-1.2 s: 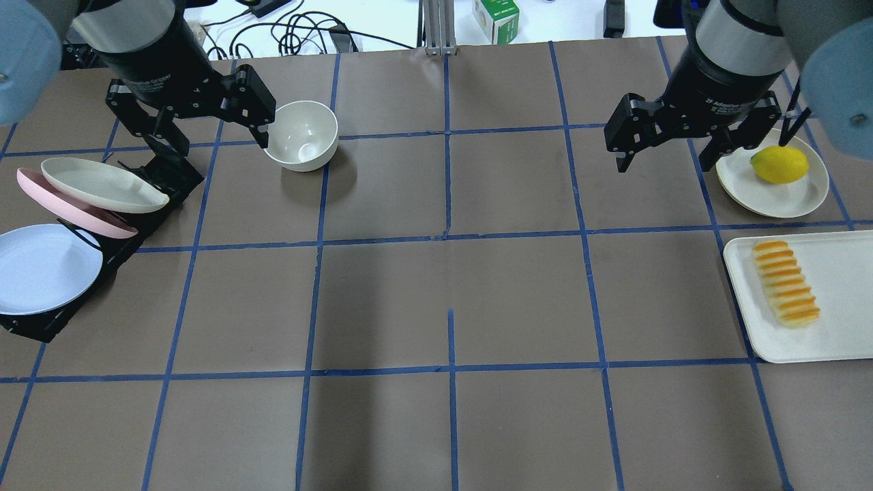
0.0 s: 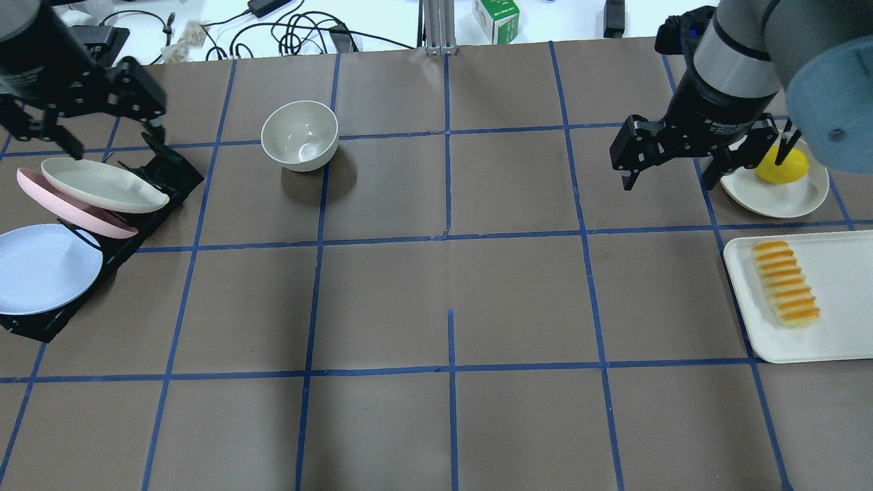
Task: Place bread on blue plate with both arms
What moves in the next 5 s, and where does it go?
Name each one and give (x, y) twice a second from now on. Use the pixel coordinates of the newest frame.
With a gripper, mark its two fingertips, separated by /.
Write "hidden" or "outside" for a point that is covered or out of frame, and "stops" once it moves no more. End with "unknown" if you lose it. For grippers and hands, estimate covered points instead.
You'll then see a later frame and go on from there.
ridged golden bread: (786, 282) (786, 282) (786, 282) (786, 282) (786, 282) (788, 285) (799, 265) (790, 230) (752, 216) (722, 211) (701, 210)
blue plate: (41, 269) (41, 269) (41, 269) (41, 269) (41, 269) (41, 269) (38, 274) (34, 279) (23, 281) (25, 282) (42, 282)
robot's left gripper: (44, 164)/(120, 149) outside outside outside outside outside outside outside outside outside outside
robot's right gripper: (641, 187)/(714, 189) (737, 209)/(805, 212) (775, 236)/(837, 238) (771, 255)/(828, 259) (754, 271)/(808, 275) (765, 276)/(788, 278) (787, 260)/(799, 261) (778, 217)/(787, 218) (730, 199)/(740, 199) (713, 198)/(723, 199) (683, 197)/(693, 199)

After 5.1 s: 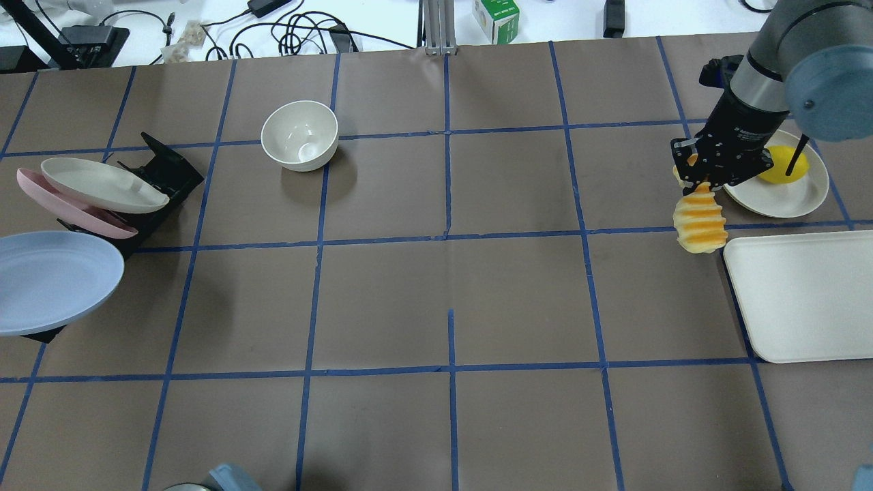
ridged golden bread: (697, 210) (653, 210) (632, 210) (589, 213) (523, 220) (468, 233) (453, 252) (449, 260) (452, 255) stops
blue plate: (45, 282) (273, 240) (379, 228) (421, 232) (439, 243) (452, 251) stops
robot's left gripper: (5, 280)/(5, 280) (222, 243)/(222, 243) (350, 232)/(350, 232) (396, 245)/(396, 245) (374, 228)/(398, 220) (296, 204)/(350, 193) (196, 172)/(262, 171) (189, 161)/(257, 164) (200, 161)/(269, 169) stops
robot's right gripper: (677, 197)/(686, 198) (643, 198)/(652, 200) (617, 199)/(626, 200) (575, 193)/(583, 194) (510, 195)/(518, 196) (464, 217)/(472, 218) (447, 239)/(455, 240) (442, 249)/(453, 251) (425, 237)/(469, 243) (432, 213)/(484, 220) (510, 168)/(571, 180)

